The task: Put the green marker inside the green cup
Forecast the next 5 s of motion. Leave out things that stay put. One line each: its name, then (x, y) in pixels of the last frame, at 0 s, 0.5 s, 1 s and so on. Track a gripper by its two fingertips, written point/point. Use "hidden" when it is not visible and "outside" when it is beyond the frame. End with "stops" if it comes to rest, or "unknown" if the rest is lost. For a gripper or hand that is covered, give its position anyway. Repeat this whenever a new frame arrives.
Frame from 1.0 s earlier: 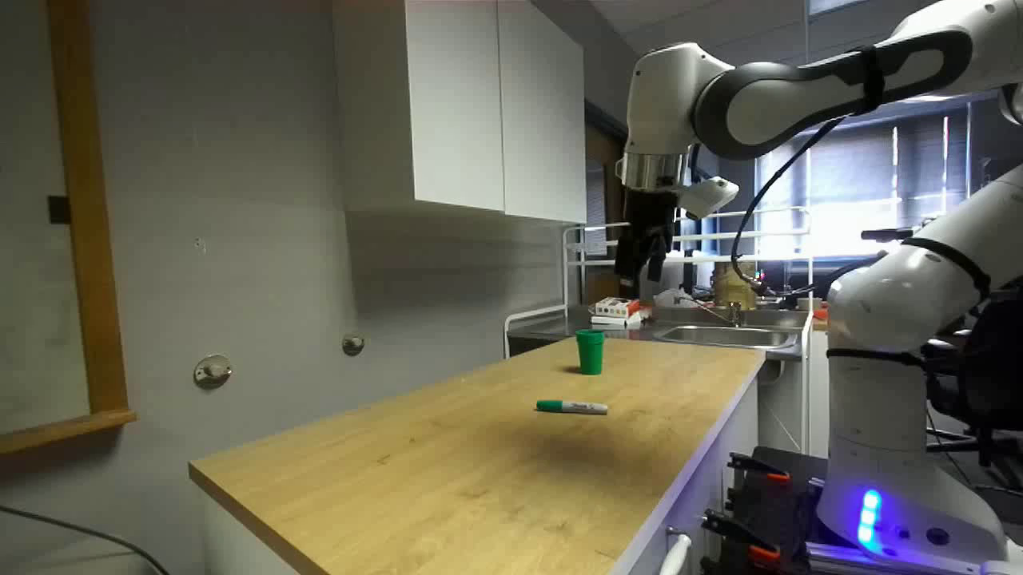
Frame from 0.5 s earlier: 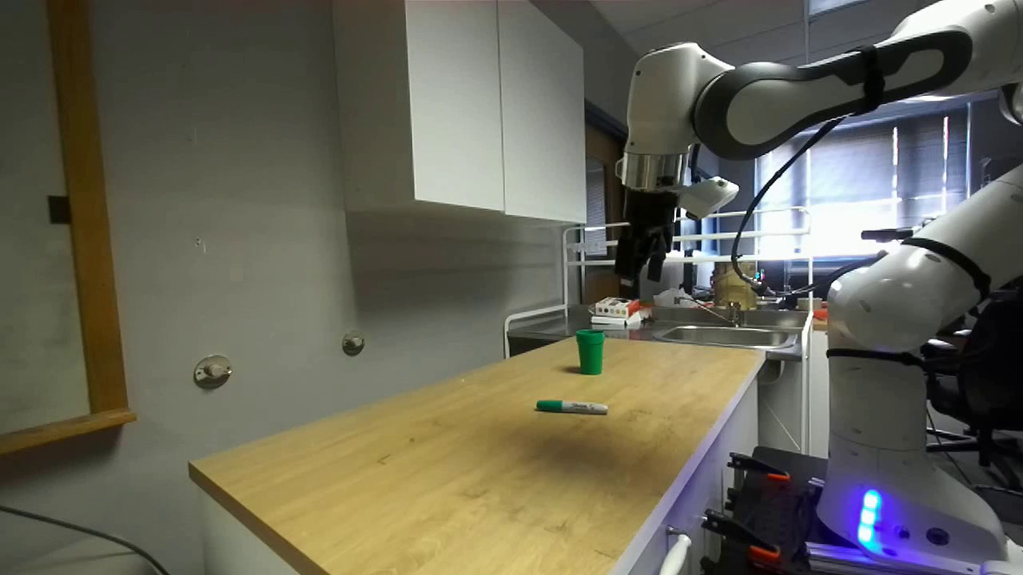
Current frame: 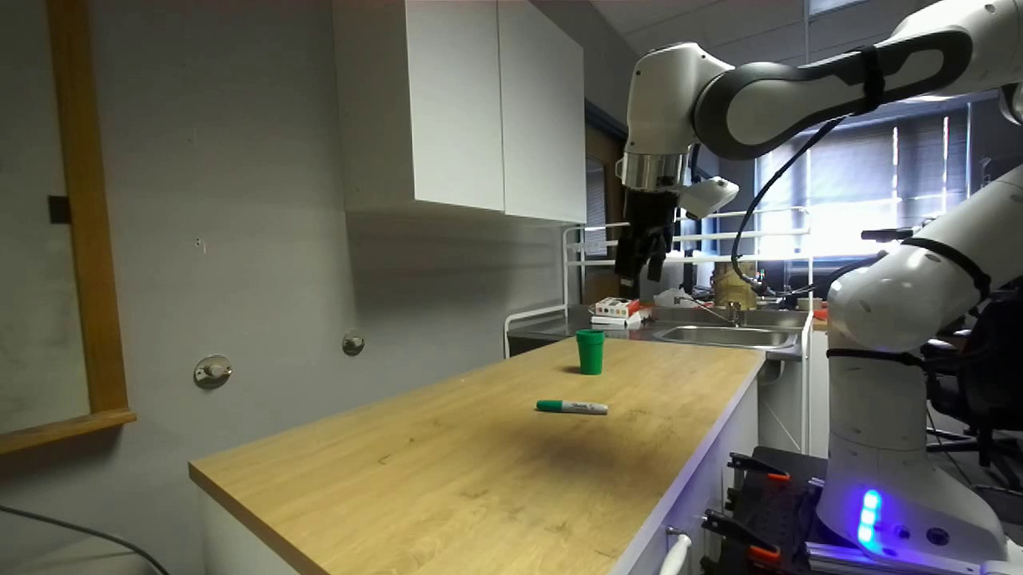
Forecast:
green marker: (572, 407) (572, 407) (572, 407) (572, 407) (572, 407) (572, 407) (572, 407) (572, 407) (572, 402) (570, 378) (568, 336)
gripper: (651, 278)/(628, 295) (645, 278)/(621, 294) (598, 299)/(580, 315) (567, 341)/(556, 357) (562, 369)/(554, 384) (572, 380)/(565, 395) (574, 387)/(570, 404) (570, 396)/(568, 410) (569, 402)/(568, 407) (566, 379)/(564, 384) (567, 336)/(562, 339)

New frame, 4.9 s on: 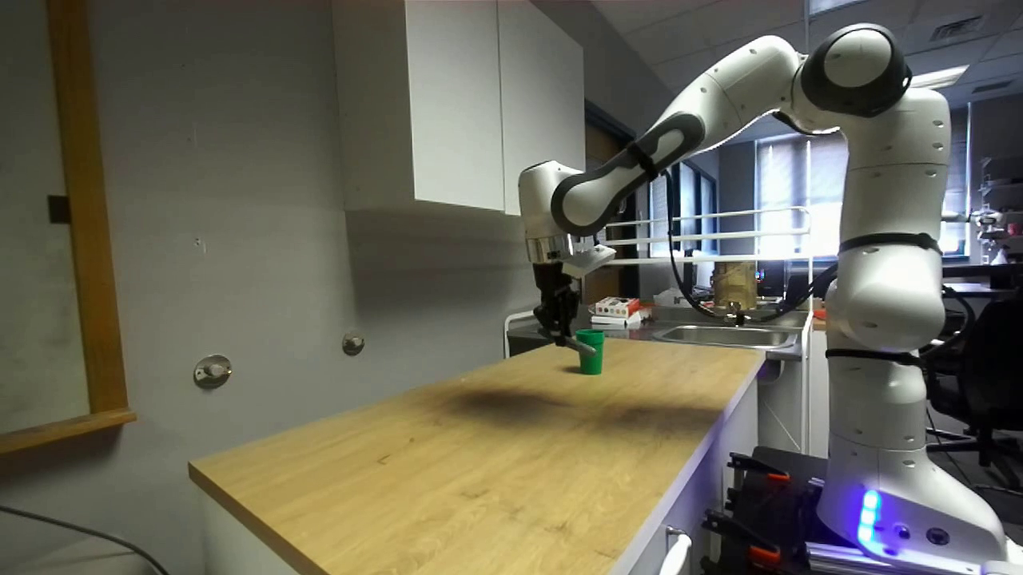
green marker: (567, 340) (573, 312) (583, 291) (600, 290) (615, 291) (623, 292) (614, 285) (601, 286) (587, 301) (586, 314) (593, 341)
gripper: (566, 340)/(561, 344) (576, 311)/(569, 313) (586, 288)/(579, 289) (600, 280)/(593, 281) (626, 287)/(620, 287) (629, 285)/(624, 287) (618, 275)/(614, 277) (604, 276)/(600, 277) (587, 296)/(583, 297) stops

